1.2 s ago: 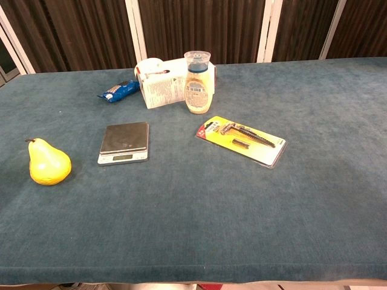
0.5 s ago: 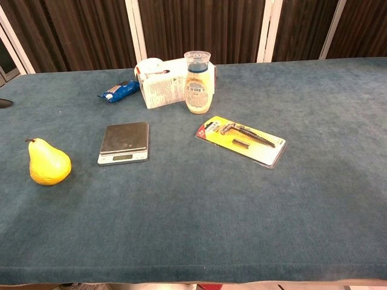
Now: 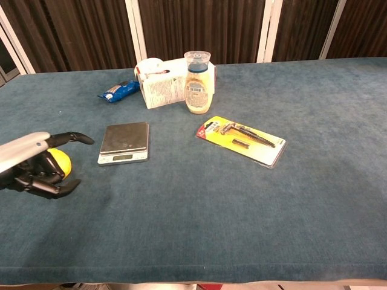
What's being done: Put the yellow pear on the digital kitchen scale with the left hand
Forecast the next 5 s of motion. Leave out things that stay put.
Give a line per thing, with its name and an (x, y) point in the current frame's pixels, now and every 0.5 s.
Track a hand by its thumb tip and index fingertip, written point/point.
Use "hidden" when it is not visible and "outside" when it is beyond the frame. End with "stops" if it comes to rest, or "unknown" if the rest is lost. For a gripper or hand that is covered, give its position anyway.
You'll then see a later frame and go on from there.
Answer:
left robot hand: (80, 181)/(94, 143) (100, 181)/(111, 148) (96, 183)/(105, 155) (94, 183)/(103, 157) (95, 184)/(105, 158) (94, 186)/(104, 159) (94, 187)/(105, 160) (90, 167)/(98, 130) (68, 142)/(73, 90) (40, 154)/(45, 104) (44, 166)/(50, 125)

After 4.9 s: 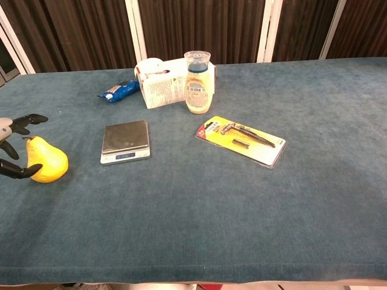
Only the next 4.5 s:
yellow pear: (46, 160) (48, 156) (54, 135) (89, 102) (108, 121) (116, 124) (121, 124) stops
left robot hand: (42, 165)/(48, 120) (49, 165)/(56, 140) (57, 143)/(61, 121) (92, 109)/(94, 89) (112, 127)/(112, 108) (120, 130)/(121, 111) (125, 130)/(125, 105) (127, 129)/(126, 94) (123, 119)/(122, 78) outside

